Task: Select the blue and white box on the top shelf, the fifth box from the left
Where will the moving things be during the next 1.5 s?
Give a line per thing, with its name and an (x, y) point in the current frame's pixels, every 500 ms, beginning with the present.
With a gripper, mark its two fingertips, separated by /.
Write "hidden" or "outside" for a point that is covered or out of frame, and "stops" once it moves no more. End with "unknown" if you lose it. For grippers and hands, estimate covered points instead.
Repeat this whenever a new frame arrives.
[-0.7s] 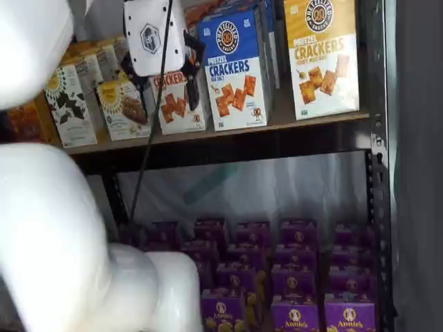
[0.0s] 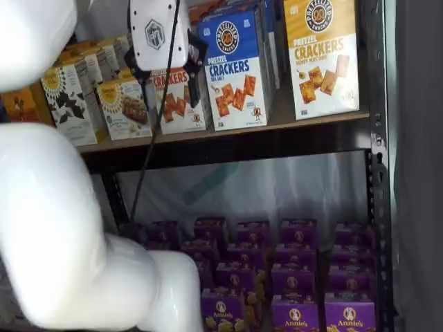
white gripper with black fingers: (149, 112)/(193, 108) (162, 95)/(204, 87) (173, 68)/(214, 59) (179, 49)/(220, 38)

